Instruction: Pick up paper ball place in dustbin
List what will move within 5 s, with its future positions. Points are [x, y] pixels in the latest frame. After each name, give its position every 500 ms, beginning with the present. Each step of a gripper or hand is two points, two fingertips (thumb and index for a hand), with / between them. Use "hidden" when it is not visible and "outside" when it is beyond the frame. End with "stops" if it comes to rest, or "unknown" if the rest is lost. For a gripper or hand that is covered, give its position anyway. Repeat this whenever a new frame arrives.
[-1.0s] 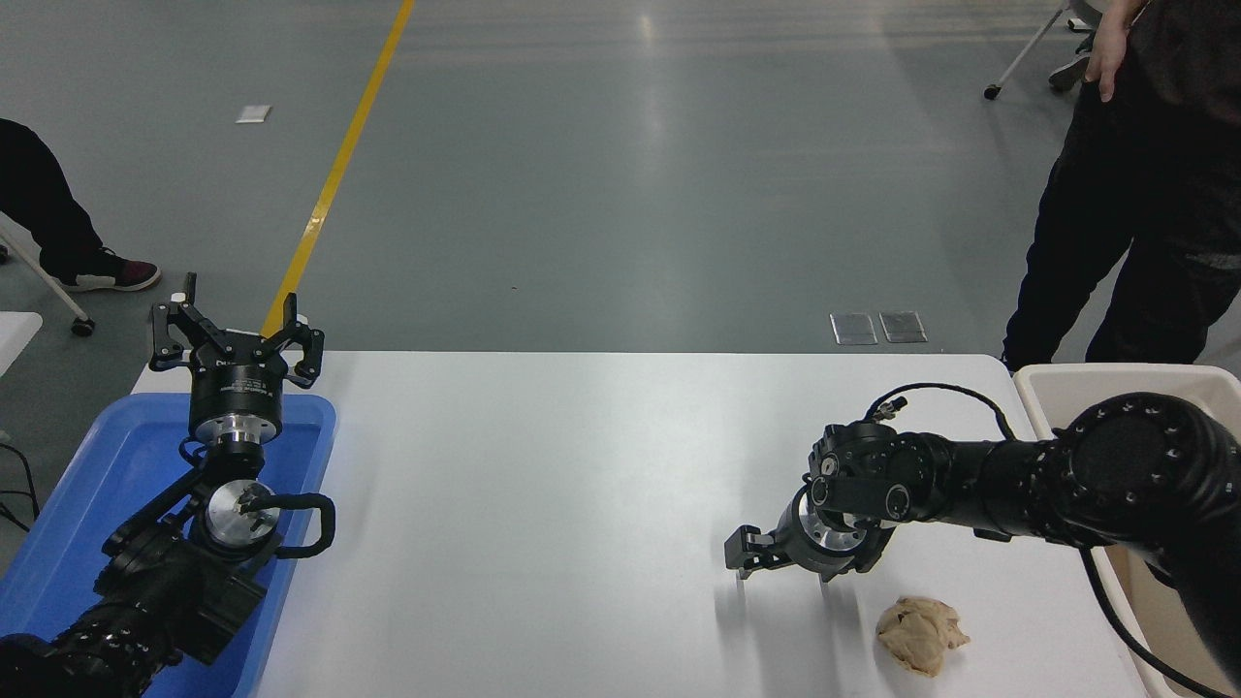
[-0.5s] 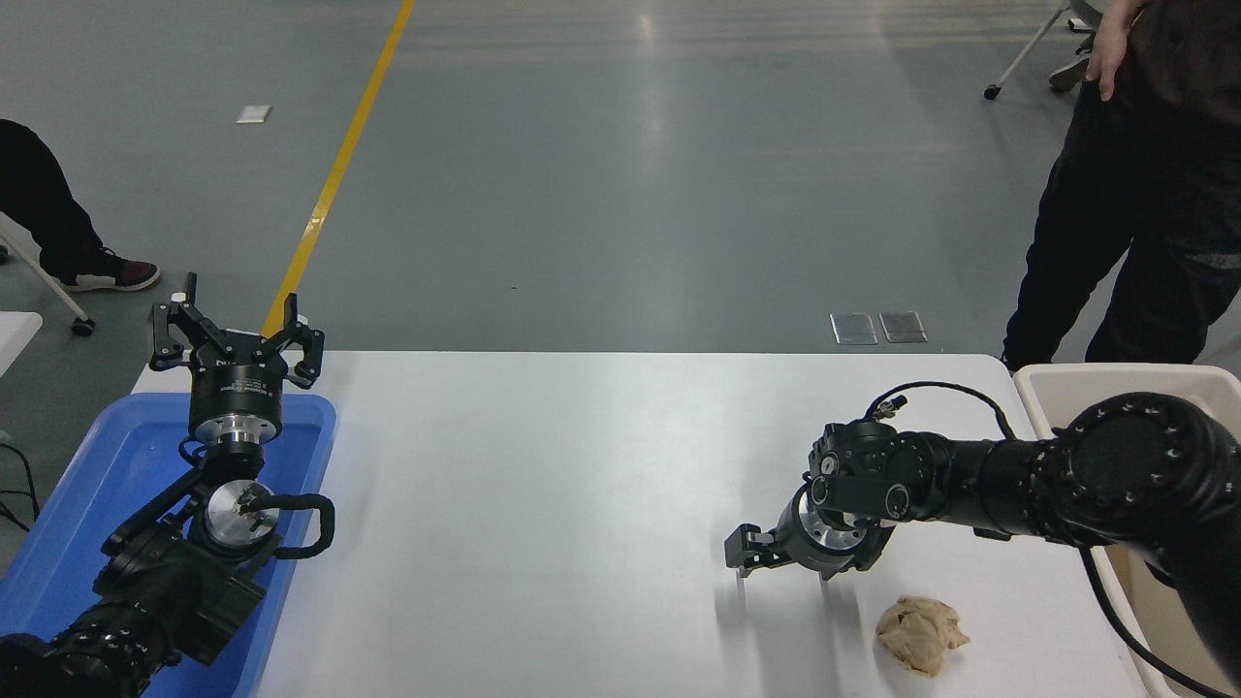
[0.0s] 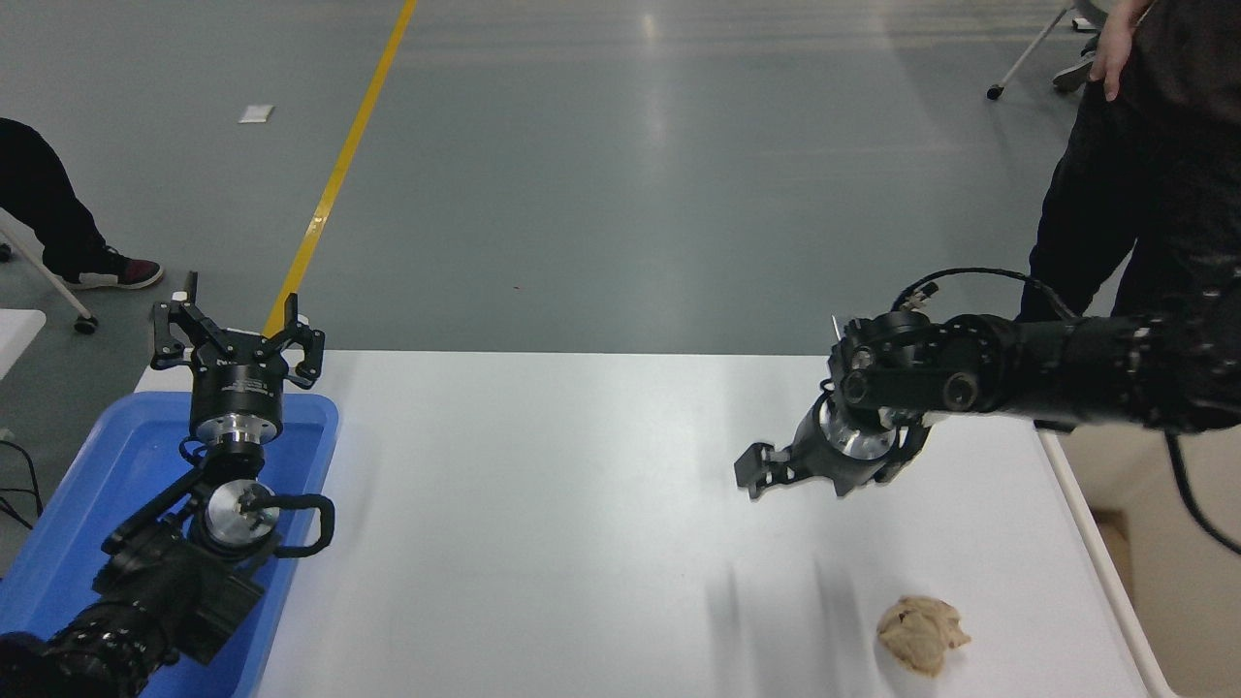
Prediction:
crumpled brown paper ball: [921, 634] [921, 634] [921, 634] [921, 634] [921, 634] [921, 634] [927, 631] [953, 604] [1024, 506] [1090, 382] [1212, 324]
robot's right gripper: [763, 491]/[842, 489] [903, 358]/[1001, 359] [1033, 362]/[1153, 357] [1056, 506]/[1169, 519] [996, 578]/[1092, 592] [914, 609]/[999, 624] [918, 635]/[937, 639] [948, 606]/[948, 606] [1041, 473]/[1041, 473] [1086, 383]/[1086, 383] [1239, 327]/[1239, 327]

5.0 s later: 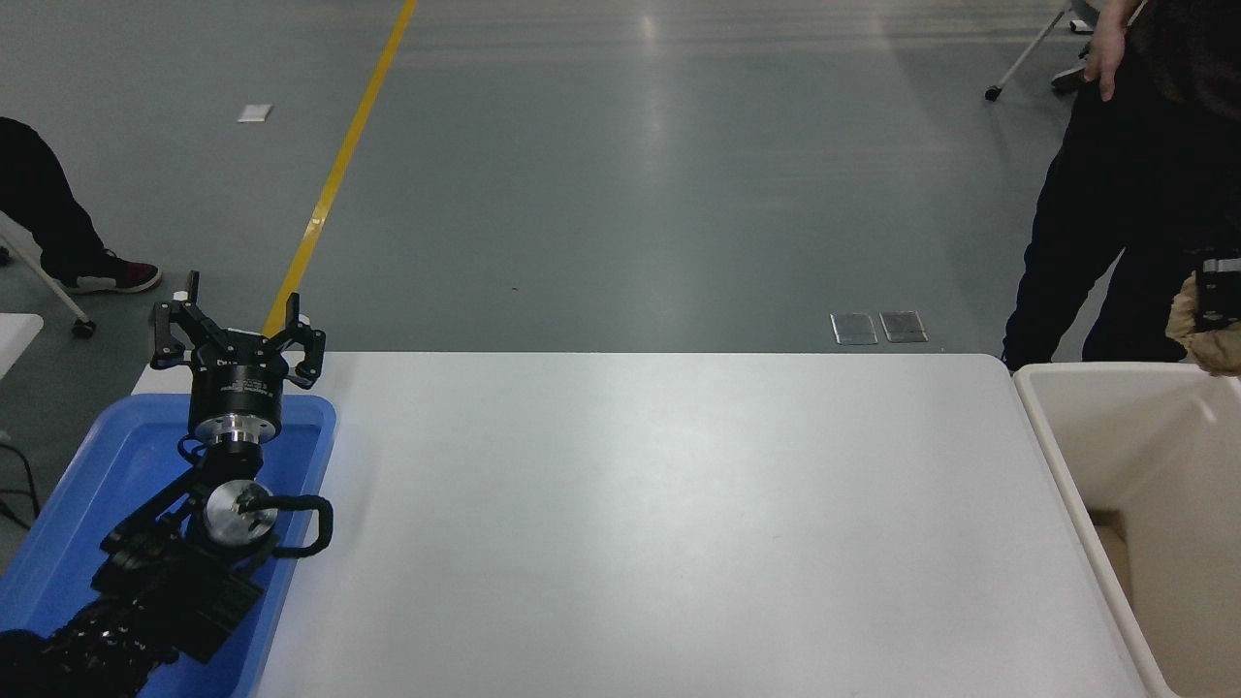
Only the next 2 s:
crumpled brown paper ball: [1212, 324] hidden [1163, 539] [1120, 569] hidden
human hand on the left: [1086, 80]/[1105, 101] [1084, 78]/[1107, 99] [1092, 95]/[1124, 116] [1094, 110]/[1127, 131] [1108, 120]/[1130, 152]
robot's right gripper: [1237, 327]/[1237, 327] outside [1166, 527]/[1191, 546] [1136, 511]/[1207, 574] [1095, 406]/[1181, 449]

